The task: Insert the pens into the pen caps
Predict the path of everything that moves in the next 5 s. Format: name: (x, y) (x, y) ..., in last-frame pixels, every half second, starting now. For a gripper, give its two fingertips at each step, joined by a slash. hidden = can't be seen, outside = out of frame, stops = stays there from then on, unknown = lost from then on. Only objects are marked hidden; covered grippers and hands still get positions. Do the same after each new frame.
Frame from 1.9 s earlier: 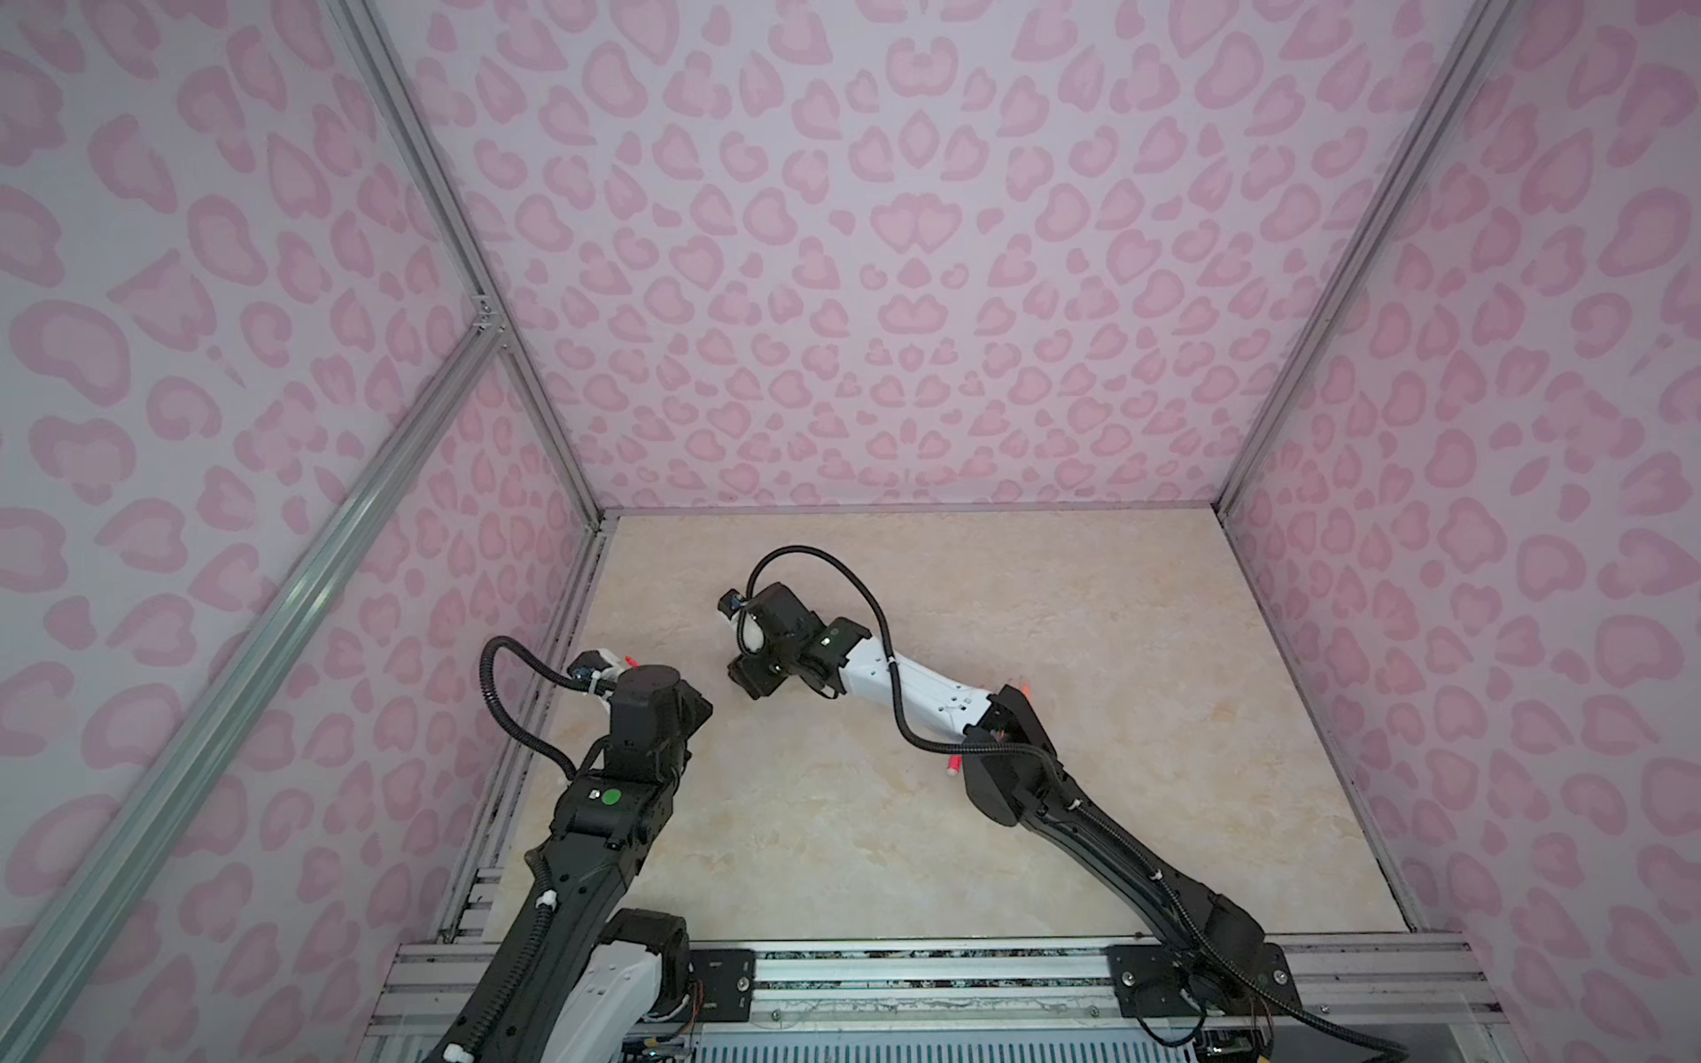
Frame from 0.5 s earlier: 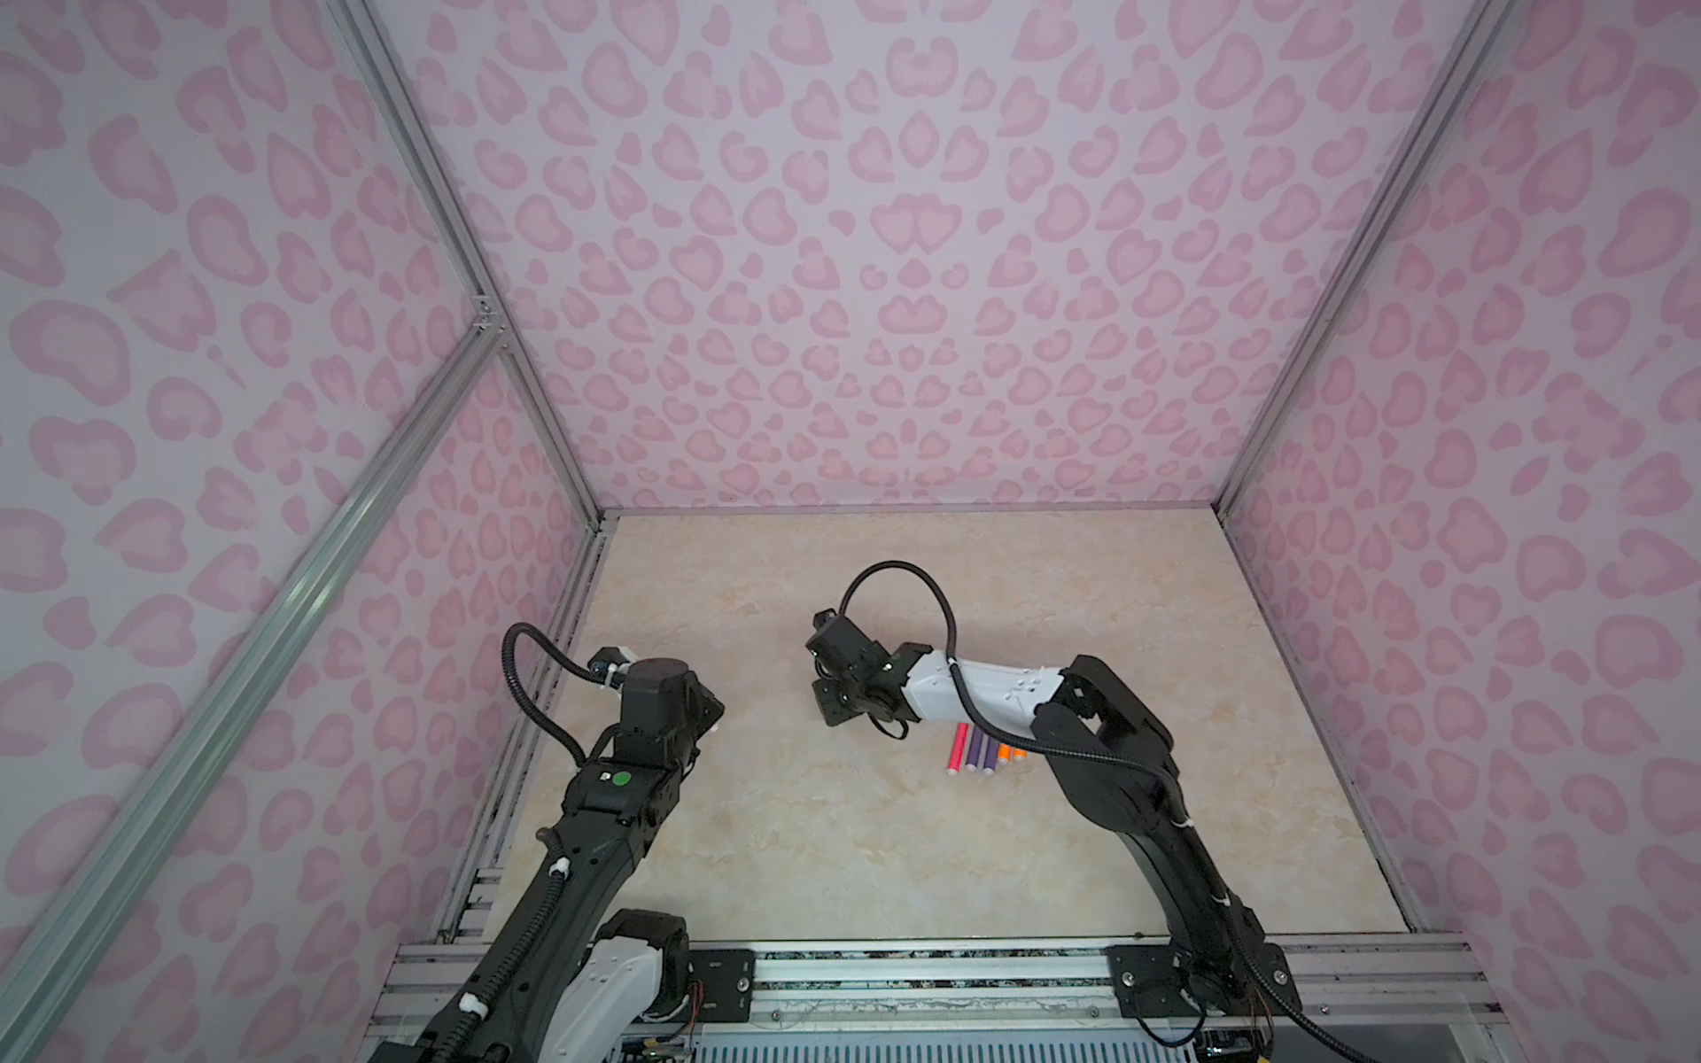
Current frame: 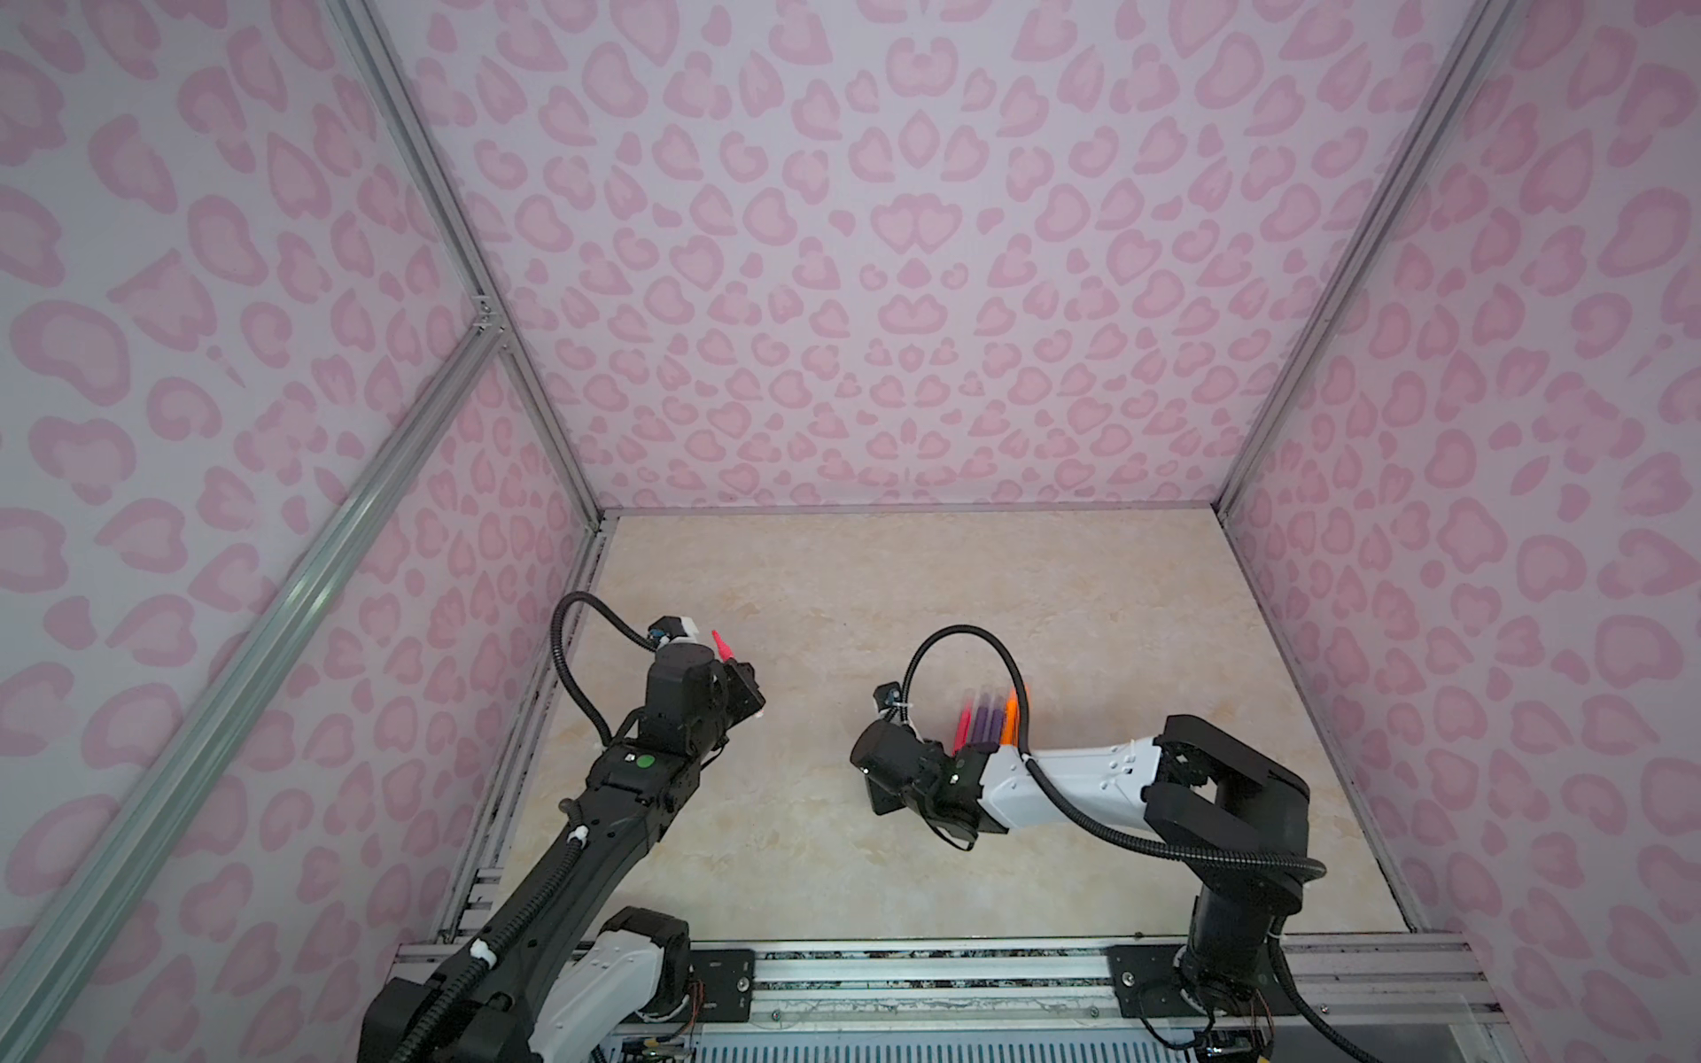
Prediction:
pink pen: (731, 664) (757, 650) (765, 644) (765, 643) (765, 643) (765, 643) (770, 645) (881, 669) (932, 688) (962, 704) (966, 706)
robot's left gripper: (744, 672)/(750, 668) (776, 659)/(783, 657) (774, 656)/(781, 653) (774, 656)/(781, 654) (774, 656)/(781, 653) (774, 656)/(782, 653) (775, 656)/(782, 653) (888, 669)/(895, 672) (980, 722)/(985, 730) (976, 716)/(982, 724) (971, 712)/(978, 718)
robot's right gripper: (881, 763)/(888, 761) (882, 771)/(900, 766) (871, 766)/(900, 759) (875, 772)/(898, 764) (877, 770)/(894, 764) (883, 771)/(898, 765) (885, 765)/(893, 762) (970, 665)/(978, 666) (1013, 634)/(1019, 634) (987, 635)/(993, 634) (984, 640)/(990, 640)

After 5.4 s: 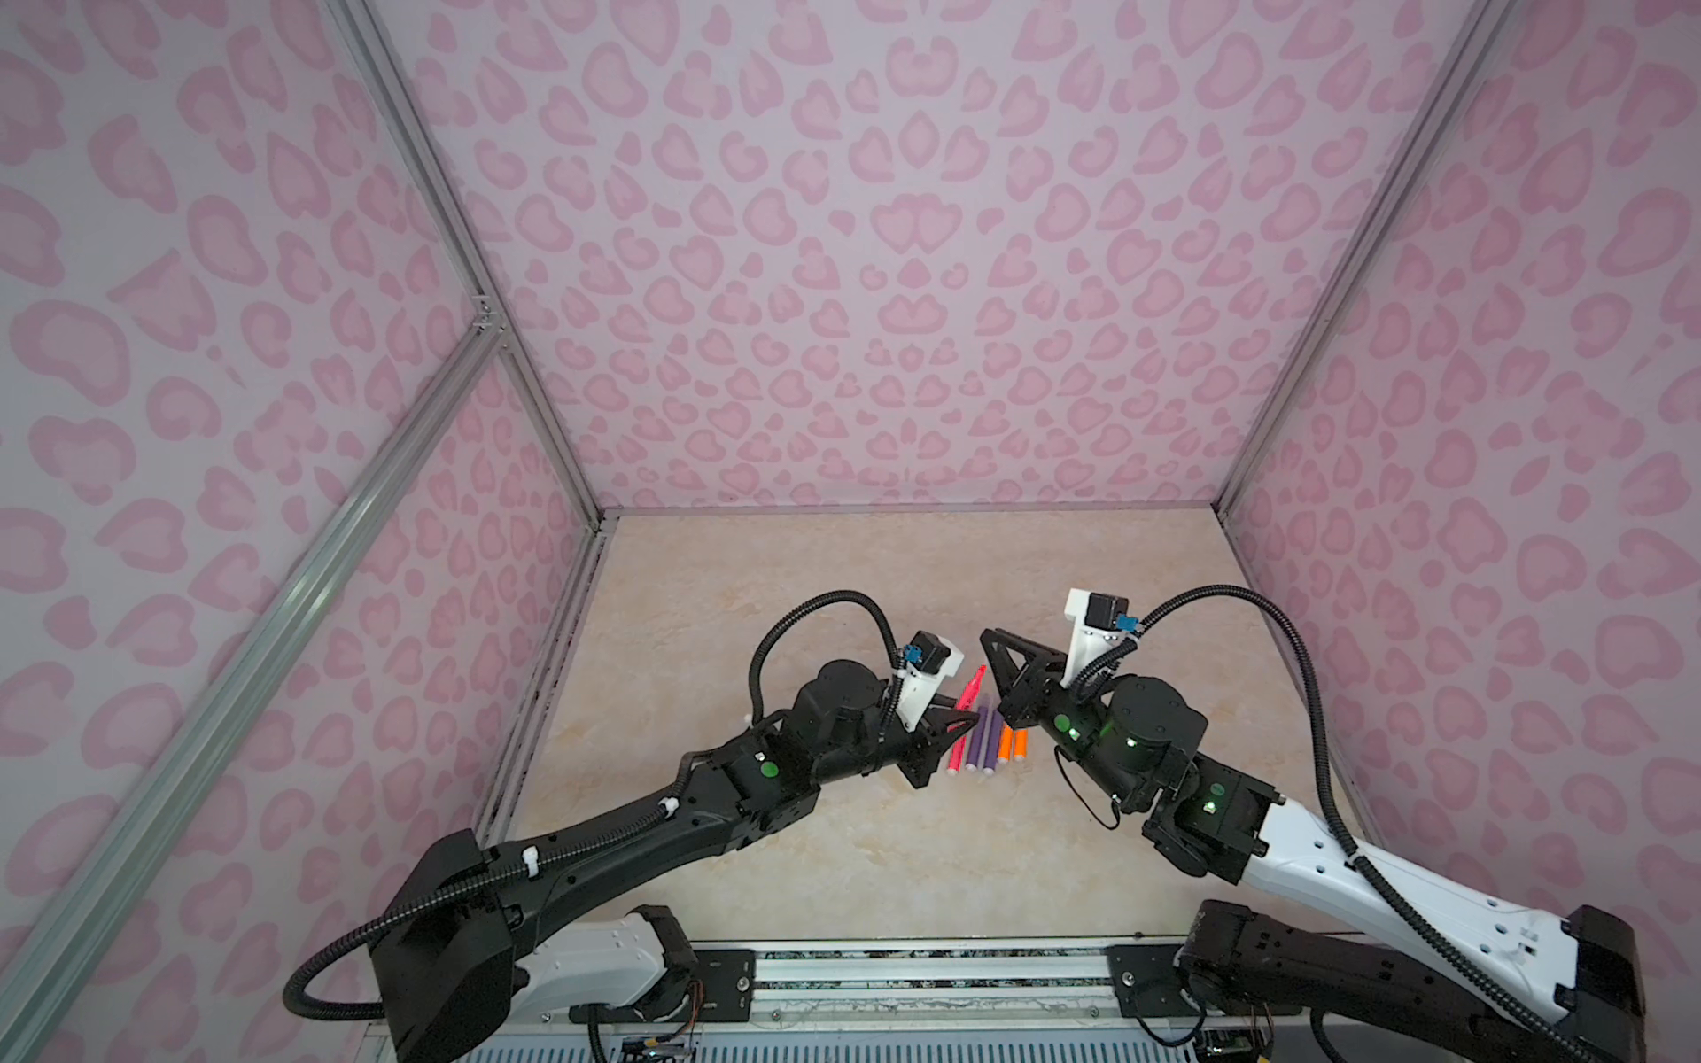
pink pen: (965, 704) (955, 703) (939, 708) (933, 721) (931, 739) (930, 739) (919, 693) (917, 688) (919, 687) (920, 686) (915, 709)
clear pen cap: (989, 643) (972, 646) (955, 655) (947, 664) (951, 683) (949, 681) (930, 639) (926, 636) (925, 638) (925, 638) (922, 661)
robot's left gripper: (972, 712)/(978, 718) (965, 705)/(971, 710) (951, 703)/(958, 708) (943, 708)/(949, 713) (944, 729)/(949, 734) (945, 733)/(949, 738) (930, 680)/(937, 684) (930, 680)/(937, 684) (931, 681)/(938, 686) (930, 682)/(937, 686) (921, 700)/(927, 704)
robot's right gripper: (985, 634)/(991, 634) (968, 642)/(974, 642) (949, 648)/(956, 648) (941, 657)/(947, 657) (946, 681)/(950, 680) (947, 684)/(950, 682) (936, 643)/(955, 640) (905, 621)/(925, 621) (903, 611)/(918, 610) (911, 609)/(913, 609) (904, 635)/(909, 635)

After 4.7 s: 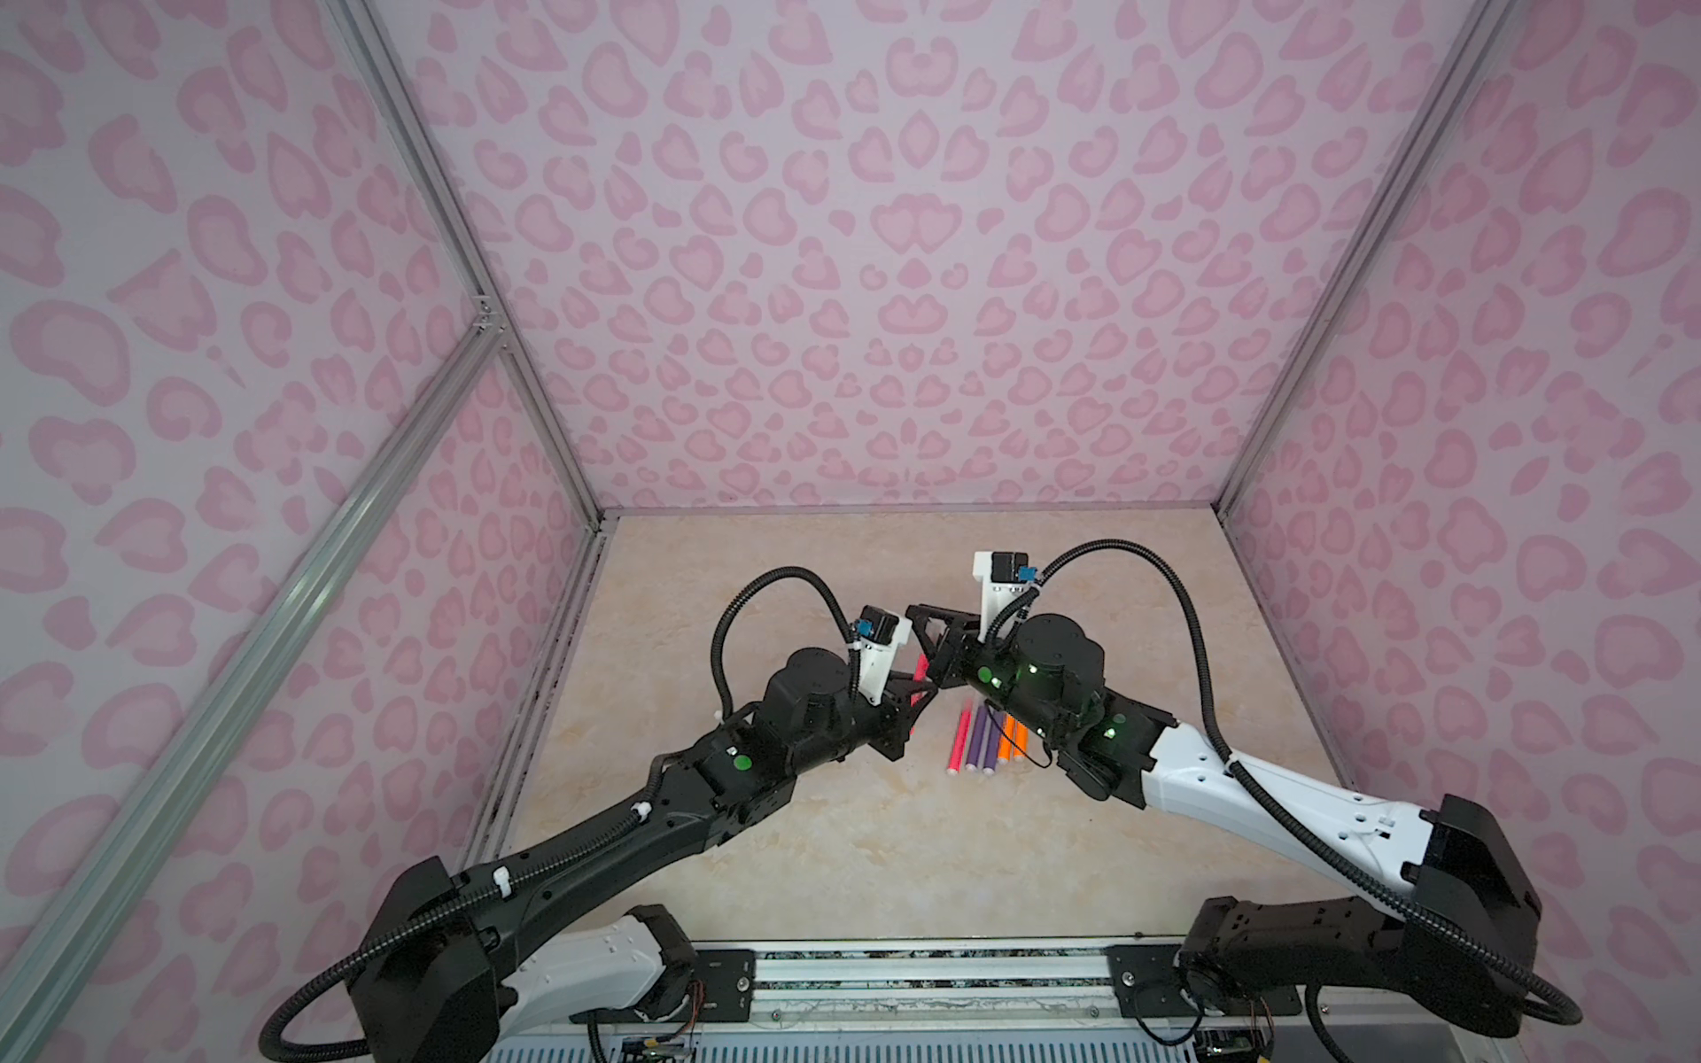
pink pen: (920, 686) (912, 721) (906, 755) (872, 670) (882, 702) (920, 721) (941, 729) stops
clear pen cap: (925, 638) (920, 673) (917, 707) (874, 625) (885, 664) hidden hidden (962, 699) stops
robot's left gripper: (929, 683)/(936, 687) (921, 708)/(927, 712) (920, 738)/(924, 742) (882, 669)/(889, 670) (886, 703)/(894, 702) (944, 728)/(952, 728) (946, 732)/(958, 733) (932, 727)/(959, 730) (702, 670)/(768, 651) (594, 715)/(655, 680) (612, 693)/(674, 667)
robot's right gripper: (908, 612)/(914, 611) (902, 645)/(907, 644) (902, 677)/(906, 676) (967, 654)/(1006, 660) (1103, 661)/(1148, 684) (1108, 664)/(1154, 687) (1106, 664)/(1153, 686) (1115, 663)/(1165, 686) (1122, 596)/(1197, 621) (1132, 669)/(1201, 675) (1131, 646)/(1202, 656)

